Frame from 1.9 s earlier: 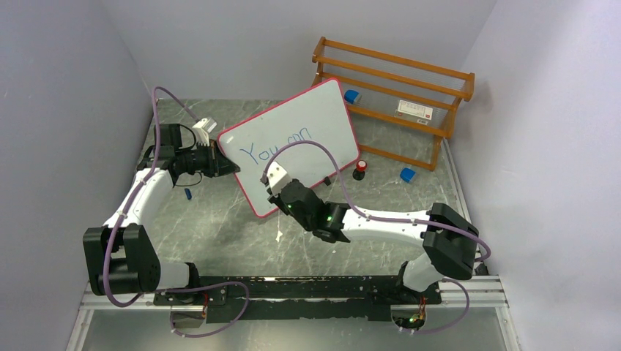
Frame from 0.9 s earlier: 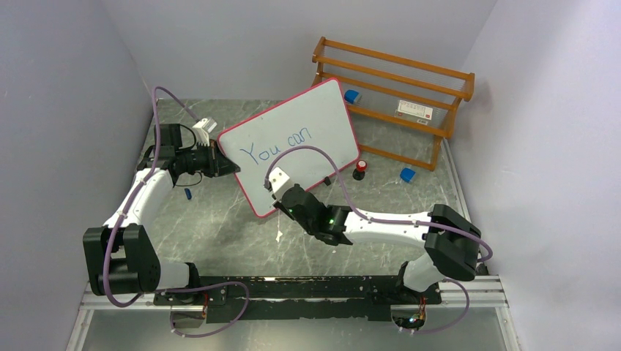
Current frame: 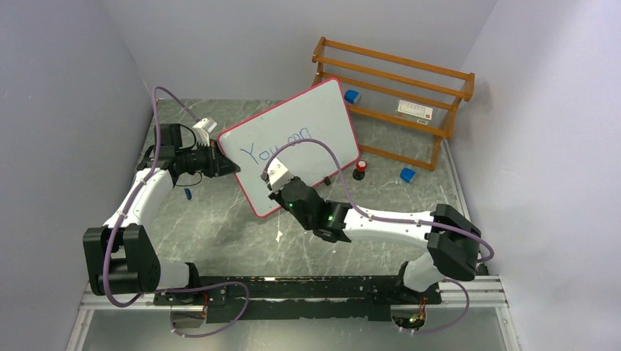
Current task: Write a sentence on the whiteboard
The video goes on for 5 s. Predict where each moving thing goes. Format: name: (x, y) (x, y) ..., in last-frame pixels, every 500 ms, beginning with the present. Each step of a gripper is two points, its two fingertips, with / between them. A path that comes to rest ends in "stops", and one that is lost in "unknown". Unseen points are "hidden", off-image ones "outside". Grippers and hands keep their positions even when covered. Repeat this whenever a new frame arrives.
robot's right gripper: (279, 183)/(281, 181) (277, 179)/(279, 177) (278, 180)/(280, 178) (280, 184)/(282, 182) (284, 189)/(286, 187) stops

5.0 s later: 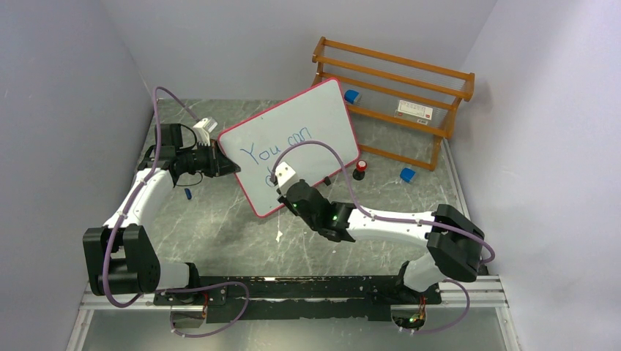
white marker pen: (280, 192) (283, 192) (283, 186) (282, 184) (280, 184) (279, 185) (278, 189) (282, 191) (288, 187) (295, 180) (301, 173)
robot's right gripper: (289, 191)/(291, 189) (293, 191)/(295, 189) (294, 183)/(296, 182) (291, 181)/(293, 179) (290, 181)/(292, 180) (287, 183)/(289, 181) (286, 187)/(288, 185) (289, 191)/(291, 189) (306, 174)/(308, 172) stops

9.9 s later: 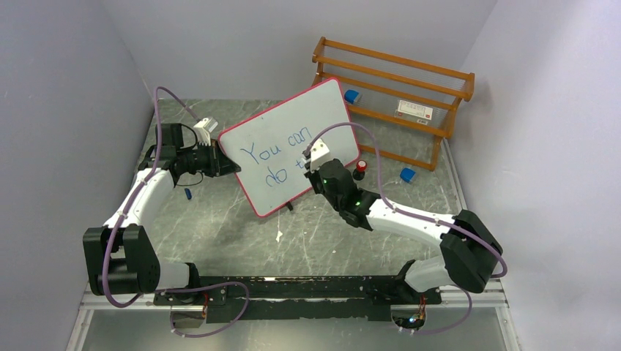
white marker pen: (308, 168) (305, 165) (307, 168) (310, 172) (310, 173) (310, 172) (308, 168) (310, 166) (312, 169) (316, 167) (321, 165)
robot's right gripper: (311, 169)/(313, 167) (309, 166)/(311, 165) (311, 169)/(313, 168) (315, 176)/(317, 174) (315, 176)/(318, 175) (315, 174)/(317, 173) (313, 170)/(315, 169) (316, 168)/(318, 167) (318, 172)/(320, 171) (319, 174)/(321, 173) (324, 168)/(326, 167)

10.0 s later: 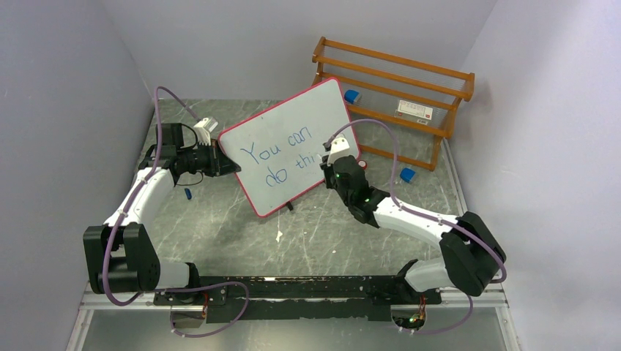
white marker pen: (325, 161) (325, 159) (324, 158) (324, 159) (326, 163) (327, 165) (330, 165) (331, 163) (330, 159) (331, 159) (339, 155)
robot's right gripper: (325, 165)/(328, 164) (325, 164)/(327, 163) (322, 161)/(325, 160) (322, 164)/(324, 163) (327, 169)/(329, 168) (326, 171)/(328, 170) (330, 171)/(332, 170) (332, 169)/(335, 168) (330, 165)/(333, 165) (332, 164)/(334, 163) (342, 157)/(345, 157)

